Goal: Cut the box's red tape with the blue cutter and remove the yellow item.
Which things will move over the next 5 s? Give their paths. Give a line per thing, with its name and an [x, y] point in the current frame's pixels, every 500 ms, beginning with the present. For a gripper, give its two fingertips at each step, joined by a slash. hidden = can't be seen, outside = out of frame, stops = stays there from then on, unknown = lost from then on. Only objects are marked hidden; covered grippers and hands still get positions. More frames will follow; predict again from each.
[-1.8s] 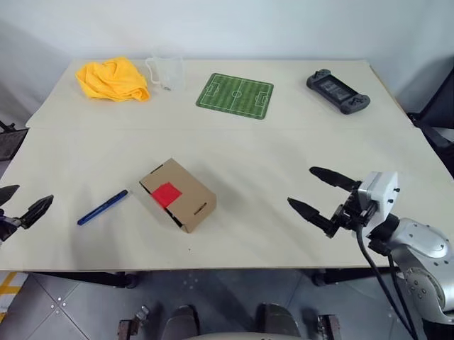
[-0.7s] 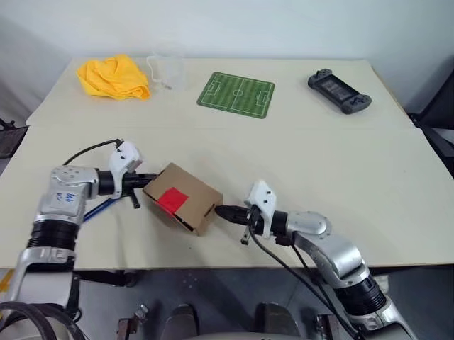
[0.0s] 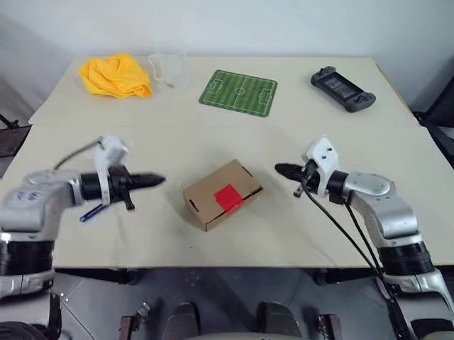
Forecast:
cardboard box with red tape: [222, 195] [233, 190] [243, 187] [248, 186] [249, 186] [250, 186] [249, 186] [250, 187] [253, 187] [257, 187] [261, 187]
blue cutter: [105, 205] hidden hidden [109, 202] [111, 200] [111, 200] [110, 201] [113, 202] [134, 211] [207, 228] [254, 235]
left gripper: [165, 178]/[165, 180] [198, 190]/[198, 192] [225, 202]/[225, 204] [188, 195]/[192, 202] [70, 206]/[87, 219] [66, 206]/[84, 224] [99, 195]/[112, 213] [109, 199]/[115, 209] [133, 210]/[135, 215] [205, 226]/[206, 231] [251, 233]/[252, 238]
right gripper: [275, 166]/[275, 169] [267, 181]/[267, 183] [267, 185]/[267, 188] [289, 178]/[287, 187] [272, 190]/[269, 227] [258, 197]/[256, 248] [266, 197]/[262, 246] [267, 197]/[262, 244] [272, 198]/[267, 245] [291, 222]/[286, 257] [290, 233]/[288, 247]

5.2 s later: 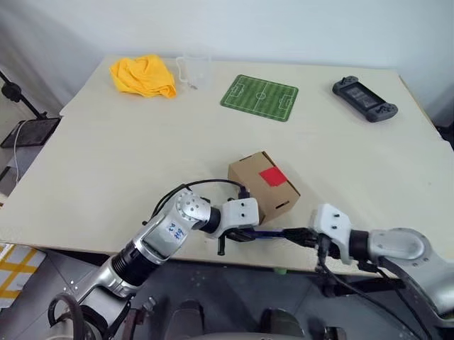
blue cutter: [258, 234] [258, 234] [257, 236] [256, 236] [257, 237] [268, 239] [278, 240] [284, 240] [285, 238] [285, 237] [290, 235]
left gripper: [255, 232]/[255, 238] [255, 232]/[255, 238] [254, 233]/[254, 239] [253, 234]/[253, 239] [253, 234]/[253, 239] [262, 234]/[260, 239] [270, 234]/[267, 239] [275, 232]/[272, 238] [276, 231]/[273, 236] [278, 227]/[274, 237] [265, 215]/[258, 239]
right gripper: [282, 231]/[282, 234] [275, 226]/[276, 229] [272, 229]/[272, 233] [263, 228]/[263, 233] [257, 227]/[256, 233] [271, 227]/[265, 237] [285, 227]/[274, 242] [285, 227]/[271, 236] [276, 231]/[270, 236] [274, 232]/[271, 237] [282, 231]/[280, 236]

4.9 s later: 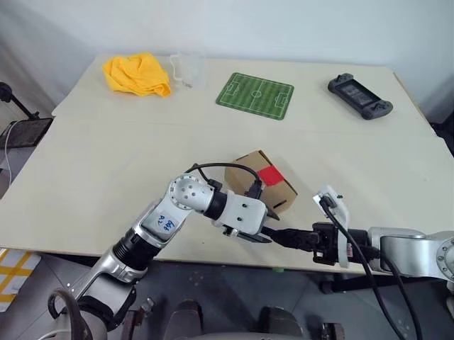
blue cutter: [284, 237] [312, 227] [319, 177] [290, 164] [283, 157] [285, 155] [286, 157] [287, 157] [289, 155] stops
left gripper: [279, 219]/[272, 242] [208, 198]/[204, 229] [240, 161]/[239, 169] [249, 162]/[249, 164] [251, 164]/[251, 167] stops
right gripper: [272, 232]/[270, 237] [319, 227]/[317, 232] [320, 178]/[319, 183] [288, 164]/[287, 169] [280, 157]/[279, 161] [281, 155]/[280, 159] [281, 157]/[281, 161] [283, 157]/[282, 160] [284, 155]/[283, 158] stops

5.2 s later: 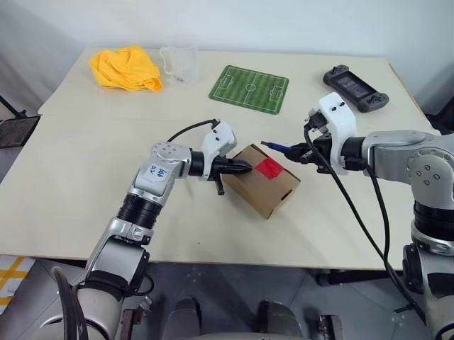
cardboard box with red tape: [261, 181] [261, 181] [262, 182] [263, 183] [263, 185] [259, 185] [262, 185] [255, 188] [247, 190] [243, 190] [243, 190]
blue cutter: [290, 151] [289, 159] [298, 168] [321, 177] [343, 177] [360, 188] [361, 197] [360, 197] [360, 196] [360, 196] hidden
left gripper: [253, 166]/[253, 169] [253, 166]/[253, 169] [253, 167]/[253, 170] [254, 169]/[254, 172] [251, 169]/[251, 172] [234, 167]/[234, 169] [215, 193]/[215, 195] [222, 199]/[222, 202] [218, 204]/[218, 206] [203, 200]/[203, 203] [215, 184]/[215, 186]
right gripper: [285, 150]/[284, 154] [286, 159]/[285, 163] [297, 168]/[296, 171] [318, 177]/[318, 181] [343, 178]/[342, 182] [358, 185]/[355, 190] [348, 174]/[336, 186] [299, 199]/[295, 205] [274, 215]/[274, 218] [282, 209]/[282, 212] [281, 187]/[278, 194]

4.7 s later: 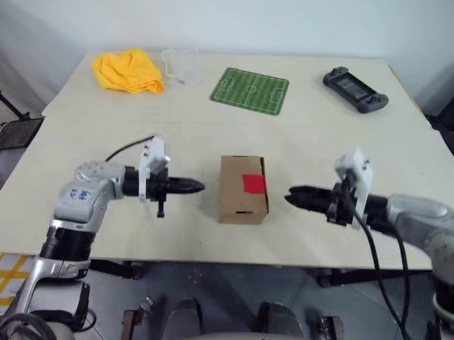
cardboard box with red tape: [244, 190] [242, 190] [241, 190] [244, 191] [249, 192] [252, 192] [252, 192] [251, 192] [255, 190] [271, 182] [289, 174]
left gripper: [205, 186]/[205, 188] [222, 183]/[222, 185] [239, 180]/[239, 183] [244, 180]/[244, 183] [245, 182]/[245, 185] [246, 183]/[246, 186] [246, 183]/[246, 186] [244, 183]/[244, 186] [245, 183]/[245, 186] [254, 181]/[254, 184] [266, 186]/[266, 189]
right gripper: [289, 189]/[284, 197] [276, 186]/[274, 192] [264, 183]/[264, 187] [270, 185]/[270, 188] [279, 186]/[279, 189] [280, 185]/[280, 188] [271, 187]/[270, 190] [264, 190]/[263, 193] [270, 193]/[268, 196] [289, 186]/[287, 188] [308, 173]/[307, 176]

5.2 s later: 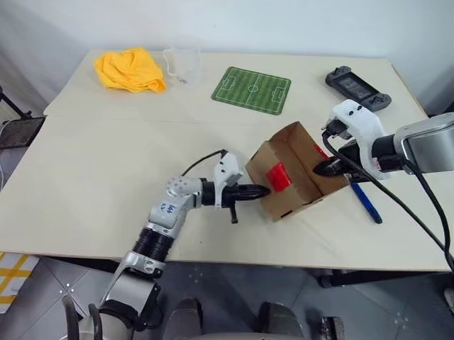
cardboard box with red tape: [295, 172] [301, 171] [300, 171] [298, 171] [296, 169] [296, 168] [295, 169] [291, 171] [280, 177] [282, 176] [284, 174]
left gripper: [270, 190]/[270, 193] [270, 195]/[270, 198] [263, 202]/[263, 204] [256, 208]/[256, 210] [264, 197]/[264, 199] [272, 187]/[272, 189] [261, 188]/[261, 190] [255, 189]/[255, 191] [238, 179]/[238, 181] [277, 179]/[277, 182] [255, 180]/[255, 183]

